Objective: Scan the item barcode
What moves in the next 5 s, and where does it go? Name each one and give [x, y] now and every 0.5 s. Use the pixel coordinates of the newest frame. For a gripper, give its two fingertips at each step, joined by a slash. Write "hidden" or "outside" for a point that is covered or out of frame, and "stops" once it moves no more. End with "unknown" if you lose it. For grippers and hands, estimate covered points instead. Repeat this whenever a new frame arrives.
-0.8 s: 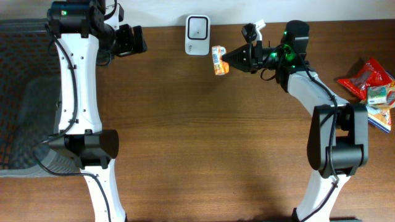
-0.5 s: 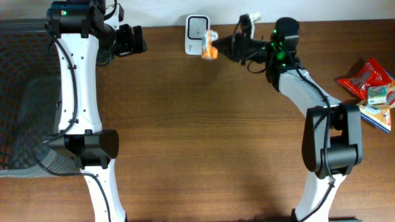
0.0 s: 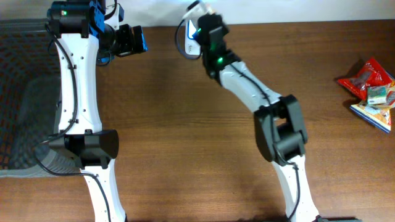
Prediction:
left gripper: [140, 27]/[146, 49] [140, 27]/[146, 49] [140, 27]/[146, 49] [140, 27]/[146, 49] [140, 27]/[146, 49] [140, 27]/[146, 49] [135, 79]/[155, 101] [122, 126]/[155, 140] [104, 138]/[141, 139] [95, 140]/[132, 138] [95, 140]/[132, 138]
right gripper: [194, 35]/[200, 30] [240, 65]/[248, 55] [285, 95]/[295, 81] [310, 126]/[318, 106] [286, 129]/[315, 124] [280, 131]/[313, 131] stops

